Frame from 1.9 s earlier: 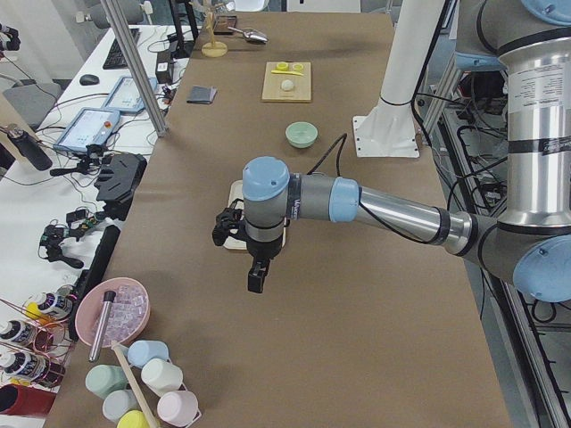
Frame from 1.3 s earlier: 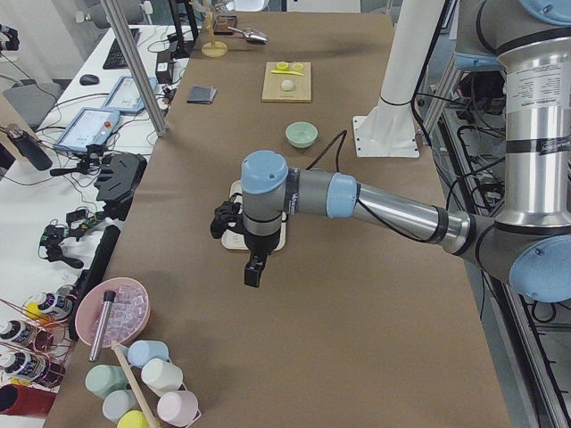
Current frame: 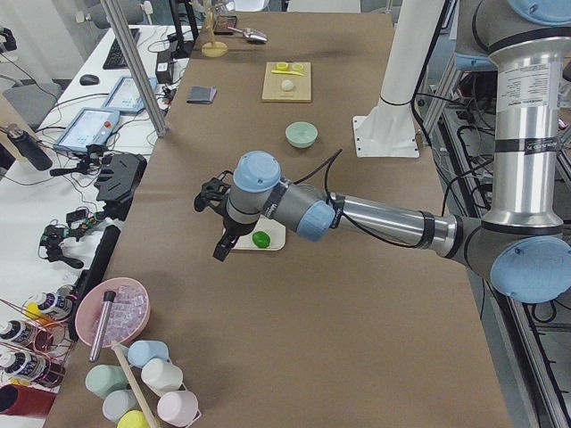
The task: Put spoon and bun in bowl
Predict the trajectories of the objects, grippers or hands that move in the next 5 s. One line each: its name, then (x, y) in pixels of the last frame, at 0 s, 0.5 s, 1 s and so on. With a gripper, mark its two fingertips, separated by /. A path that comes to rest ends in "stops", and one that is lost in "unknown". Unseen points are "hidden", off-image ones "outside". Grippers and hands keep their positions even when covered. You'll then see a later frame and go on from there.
white spoon: hidden hidden (258, 212) (258, 212) (258, 212) (258, 212) (258, 202) (263, 175) (275, 149) (282, 144) (289, 140)
robot's left gripper: (221, 256)/(239, 231) (232, 227)/(242, 203) (238, 218)/(243, 198) (243, 217)/(246, 200) (248, 218)/(250, 207) (251, 219)/(252, 210) (251, 209)/(251, 205) (254, 175)/(254, 171) (273, 148)/(273, 144) (287, 133)/(286, 130) (294, 133)/(294, 130)
robot's right gripper: (287, 8)/(283, 0) (283, 32)/(283, 25) (283, 52)/(284, 44) stops

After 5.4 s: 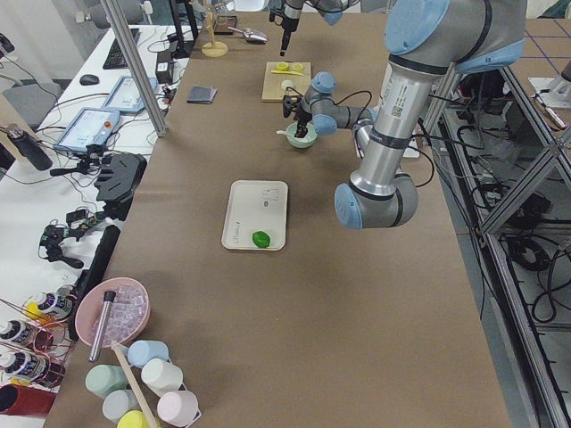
white round bun: (287, 85) (287, 85) (287, 85) (287, 85) (287, 85) (285, 91) (290, 102) (298, 114) (304, 124) (304, 127) (304, 130)
robot's left gripper: (295, 137)/(295, 123) (274, 156)/(278, 138) (255, 184)/(263, 166) (254, 188)/(262, 170) (254, 189)/(262, 171) (254, 189)/(262, 171) (254, 189)/(262, 171) (253, 190)/(262, 172) (253, 190)/(261, 172) (252, 189)/(260, 171) (249, 188)/(257, 170)
robot's right gripper: (283, 57)/(285, 48) (285, 66)/(287, 57) (289, 80)/(290, 70) (289, 87)/(290, 78) (289, 87)/(289, 83) (286, 91)/(287, 89) (293, 102)/(293, 101) (304, 115)/(304, 114) (305, 119)/(306, 113) (295, 111)/(297, 101) (275, 89)/(278, 81)

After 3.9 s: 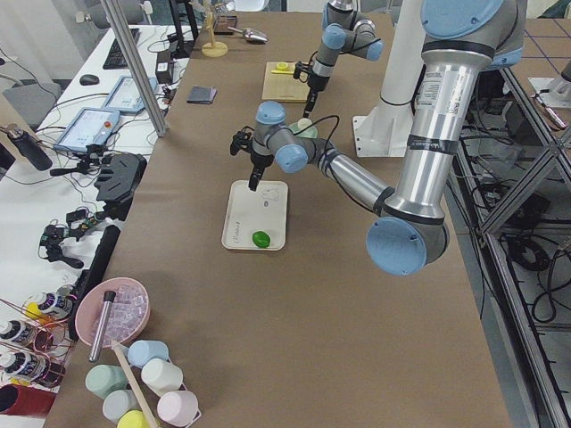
robot's left gripper: (253, 190)/(261, 172) (253, 190)/(261, 172) (250, 188)/(258, 171) (247, 199)/(256, 182) (252, 223)/(263, 205) (241, 261)/(255, 238) (245, 290)/(254, 260) (241, 279)/(251, 248) (244, 278)/(254, 248) (248, 277)/(258, 247) (251, 279)/(261, 248)
robot's right gripper: (305, 119)/(306, 114) (298, 113)/(300, 104) (279, 95)/(282, 86) (264, 64)/(265, 55) (265, 32)/(263, 22) (283, 9)/outside (297, 2)/outside (300, 1)/outside (300, 1)/outside (302, 3)/outside (304, 4)/outside

